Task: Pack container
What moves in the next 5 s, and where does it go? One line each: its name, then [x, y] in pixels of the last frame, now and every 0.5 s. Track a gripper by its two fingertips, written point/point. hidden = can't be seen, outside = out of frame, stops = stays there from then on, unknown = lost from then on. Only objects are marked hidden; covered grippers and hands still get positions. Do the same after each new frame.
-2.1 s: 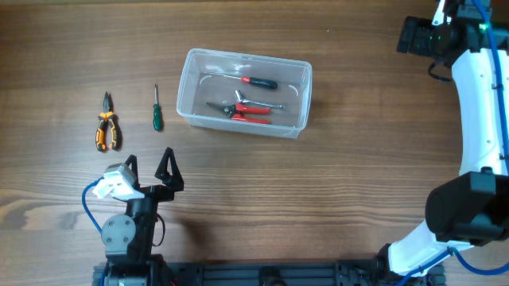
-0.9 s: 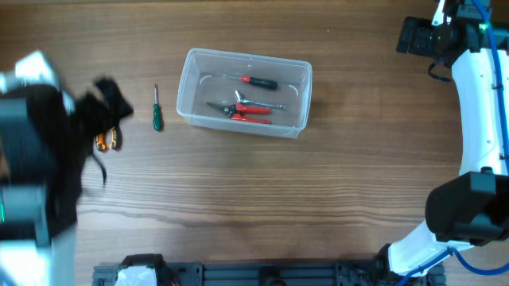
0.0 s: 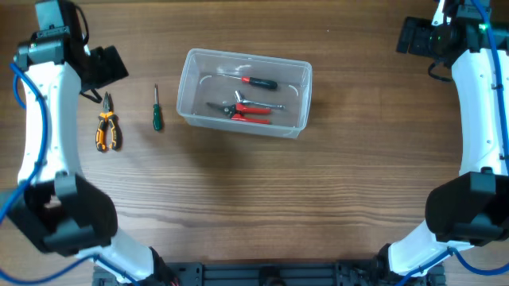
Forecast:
orange and black pliers: [108, 124] [108, 124] [108, 124] [108, 124] [108, 124] [108, 124] [109, 123] [112, 121] [109, 112] [87, 78] hidden
robot's left gripper: [79, 90]/[119, 74] [92, 105]/[128, 89] [108, 133]/[140, 116] [108, 132]/[141, 116] [109, 132]/[142, 118] [115, 139]/[145, 127] [115, 131]/[139, 122] [126, 126]/[127, 126] [125, 126]/[126, 126] [89, 80]/[90, 80] [153, 28]/[154, 28]

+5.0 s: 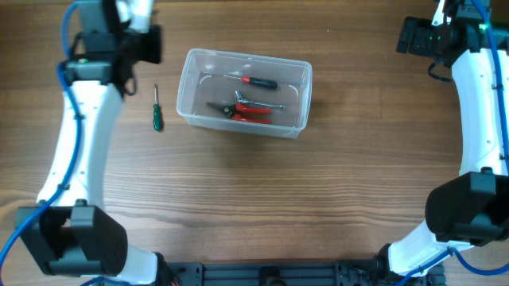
orange and black pliers: hidden [235, 28] [248, 75] [247, 101] stops
robot's left gripper: [153, 28]/[154, 28] [231, 44]/[231, 44] [238, 84]/[238, 85] [238, 109]/[238, 110] [241, 102]/[242, 108] [241, 91]/[245, 107] [197, 29]/[211, 45] [125, 83]/[151, 80] [141, 121]/[163, 113] [143, 128]/[167, 122] [146, 118]/[167, 115]

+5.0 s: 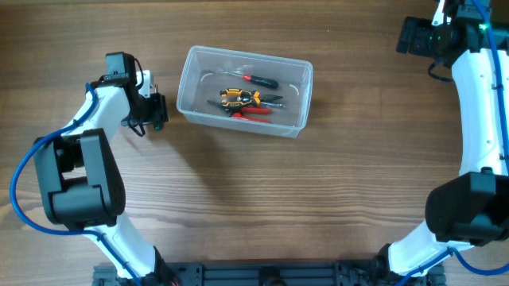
green-handled screwdriver: [157, 110] [157, 110] [157, 110] [157, 110] [155, 109] [150, 100] [141, 73] hidden [258, 48] [246, 79] [234, 93]
robot's left gripper: [146, 118]/[167, 115] [148, 119]/[166, 116] [149, 120]/[166, 118] [152, 120]/[161, 119] [156, 119]/[159, 119] [153, 112]/[155, 111] [142, 83]/[144, 83] [149, 25]/[150, 25] [249, 49]/[249, 50] [245, 99]/[245, 99] [223, 88]/[230, 103]

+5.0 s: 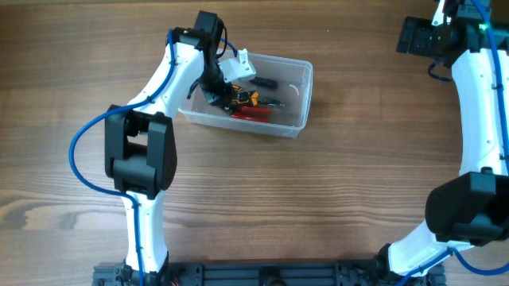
robot's left gripper: [223, 88]/[230, 103] [221, 68]/[236, 99] [111, 9]/[160, 20] [68, 25]/[114, 9] [69, 25]/[115, 10] [69, 25]/[115, 10] outside outside/[77, 4] [80, 135]/[138, 133] [127, 146]/[171, 146] [134, 153]/[175, 153]

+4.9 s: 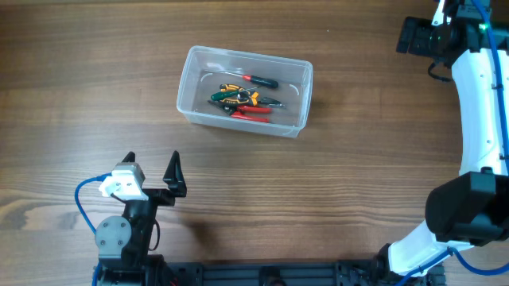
robot's right gripper: [407, 37]/[453, 44] [407, 37]/[453, 44] [407, 37]/[453, 44] [407, 37]/[453, 44] [407, 37]/[453, 44] [452, 10]/outside outside [422, 99]/[466, 108] [395, 126]/[436, 132] [379, 139]/[419, 142] [363, 146]/[402, 145]

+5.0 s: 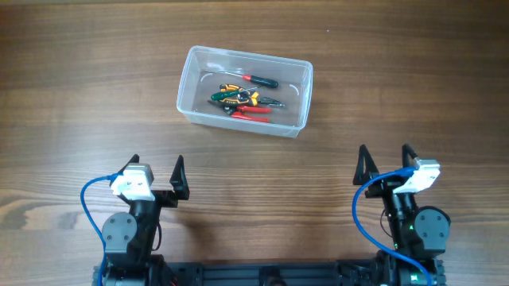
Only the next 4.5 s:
robot's right gripper: [363, 146]/[402, 145] [354, 151]/[396, 143] stops

